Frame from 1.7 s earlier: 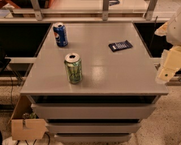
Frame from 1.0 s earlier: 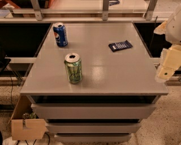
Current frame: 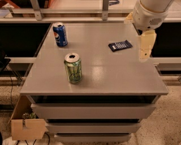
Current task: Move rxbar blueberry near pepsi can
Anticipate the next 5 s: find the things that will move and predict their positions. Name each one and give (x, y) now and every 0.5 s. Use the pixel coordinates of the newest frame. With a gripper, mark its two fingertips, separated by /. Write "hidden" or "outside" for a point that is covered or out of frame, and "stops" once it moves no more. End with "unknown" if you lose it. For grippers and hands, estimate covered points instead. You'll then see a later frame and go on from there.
robot gripper with cream fingers: (143, 61)/(125, 22) (138, 58)/(121, 21) (131, 55)/(114, 22) (121, 51)/(105, 23) (118, 52)/(103, 26) (119, 56)/(105, 32) (119, 59)/(106, 37) (123, 59)/(110, 39) (124, 58)/(112, 39) (125, 57)/(116, 40) (125, 54)/(118, 42)

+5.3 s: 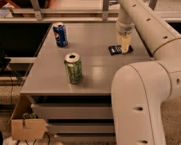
dark blue rxbar blueberry bar: (121, 50) (123, 42) (123, 37) (121, 35) (117, 36) (114, 37) (110, 35) (102, 36) (95, 37) (90, 36) (86, 36)
robot gripper with cream fingers: (124, 53)/(119, 44) (126, 46)/(123, 37) (126, 41)/(122, 32) (125, 39)/(120, 29) (122, 40)/(116, 29) (119, 40)/(113, 30) (115, 39)/(109, 28) (108, 39)/(100, 29) (101, 39)/(92, 31) (97, 38)/(88, 30) (92, 38)/(84, 30)

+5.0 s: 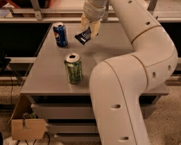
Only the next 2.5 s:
dark blue rxbar blueberry bar: (86, 36) (83, 36) (80, 37) (78, 38) (79, 40) (79, 42)
robot gripper with cream fingers: (92, 38)/(84, 30) (89, 38)/(81, 30) (86, 39)/(77, 31) (84, 39)/(75, 31) (83, 39)/(74, 30) (83, 39)/(74, 29)

